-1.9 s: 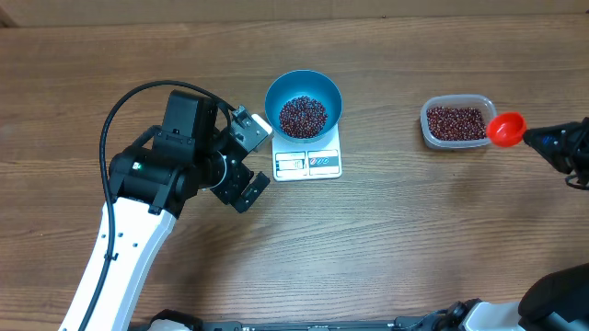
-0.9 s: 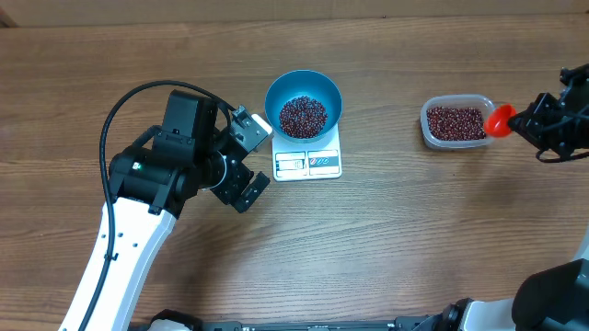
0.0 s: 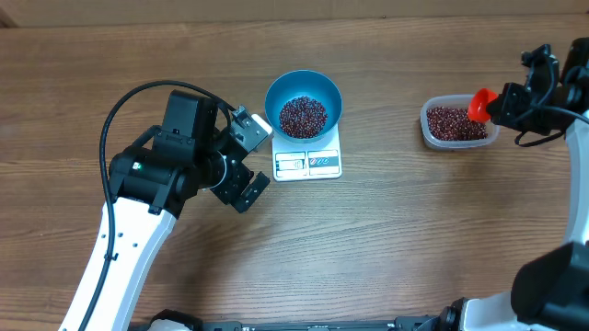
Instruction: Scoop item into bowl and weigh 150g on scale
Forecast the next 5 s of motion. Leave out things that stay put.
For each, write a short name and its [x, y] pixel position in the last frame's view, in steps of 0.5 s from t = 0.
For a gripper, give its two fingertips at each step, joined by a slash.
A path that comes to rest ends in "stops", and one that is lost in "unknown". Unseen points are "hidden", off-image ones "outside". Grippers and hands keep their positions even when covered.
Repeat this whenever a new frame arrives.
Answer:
red measuring scoop: [484, 106] [475, 111] [472, 113] [474, 116] [476, 118] [472, 124] [461, 126] [456, 126] stops
robot's right gripper: [489, 109]/[489, 109] [480, 111]/[480, 111] [475, 107]/[475, 107] [476, 110]/[476, 110] [477, 115]/[477, 115] [474, 124]/[474, 124] [454, 128]/[454, 128] [454, 129]/[454, 129] [455, 132]/[455, 132] stops

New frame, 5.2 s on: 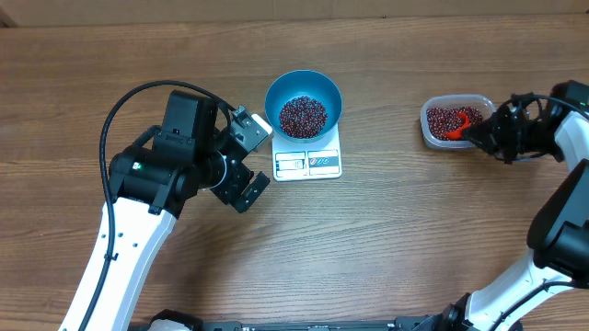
red measuring scoop: [458, 127] [461, 129] [463, 129] [465, 125] [465, 121] [463, 116] [450, 111] [416, 105] [382, 105] [354, 105] [334, 102]
robot's right gripper: [464, 135]/[464, 135] [466, 135]/[466, 135] [471, 135]/[471, 135] [477, 134]/[477, 134] [476, 128]/[476, 128] [474, 126]/[474, 126] [467, 123]/[467, 123] [426, 117]/[426, 117] [396, 115]/[396, 115] [369, 118]/[369, 118] [343, 115]/[343, 115]

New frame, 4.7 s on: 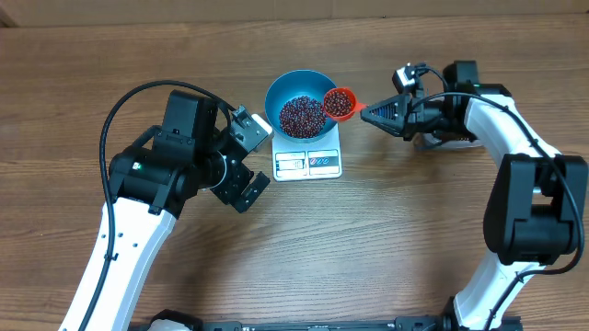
red measuring scoop: [344, 105] [327, 99] [328, 95] [323, 100] [323, 94] [322, 90] [320, 92] hidden hidden hidden hidden
robot's right gripper: [361, 116]/[361, 116] [339, 109]/[339, 109] [338, 107]/[338, 107] [335, 109]/[335, 109] [329, 106]/[329, 106] [334, 101]/[334, 101] [328, 107]/[328, 107] [334, 103]/[334, 103] [441, 101]/[441, 101] [463, 127]/[463, 127] [472, 127]/[472, 127]

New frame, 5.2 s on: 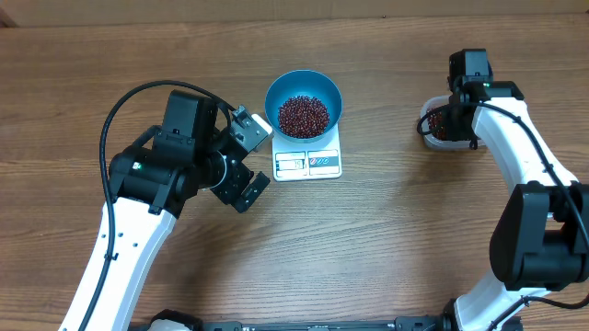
robot's right gripper: [474, 127]/[474, 127] [461, 136]/[461, 136] [445, 137]/[445, 137] [444, 137]/[444, 137] [452, 136]/[452, 136] [452, 133]/[452, 133] [471, 133]/[471, 133] [466, 130]/[466, 130] [463, 129]/[463, 129] stops

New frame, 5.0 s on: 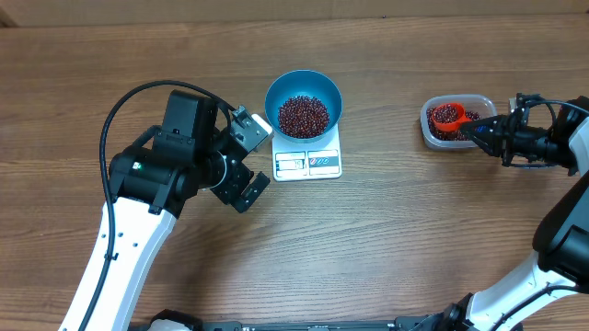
red measuring scoop: [452, 119] [438, 107] [384, 103] [331, 101] [320, 97] [327, 90] [324, 88] [317, 87] [319, 79] [318, 83] hidden
robot's right gripper: [460, 128]/[460, 128] [453, 119]/[453, 119] [395, 116]/[395, 116] [344, 113]/[344, 113] [332, 109]/[332, 109] [343, 100]/[343, 100] [320, 109]/[320, 109] [327, 101]/[327, 101] [333, 96]/[333, 96] [333, 102]/[333, 102] [471, 97]/[471, 97]

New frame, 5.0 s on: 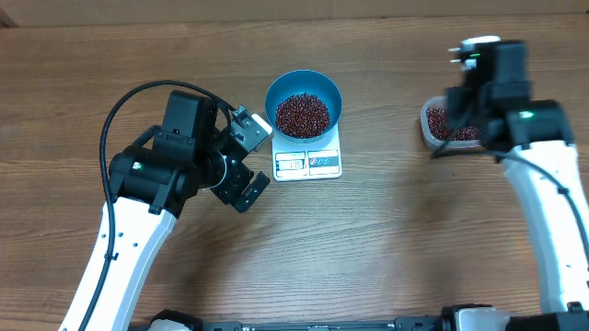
red measuring scoop: hidden hidden hidden hidden [453, 123] [457, 125] [463, 121] [436, 104] [383, 97] [323, 97] [316, 95]
robot's right gripper: [471, 97]/[471, 97] [473, 125]/[474, 125] [471, 128]/[471, 128] [457, 133]/[457, 133] [449, 134]/[449, 134] [459, 133]/[459, 133] [472, 131]/[472, 131] [452, 116]/[452, 116] [383, 109]/[383, 109] [338, 111]/[338, 111] [328, 106]/[328, 106]

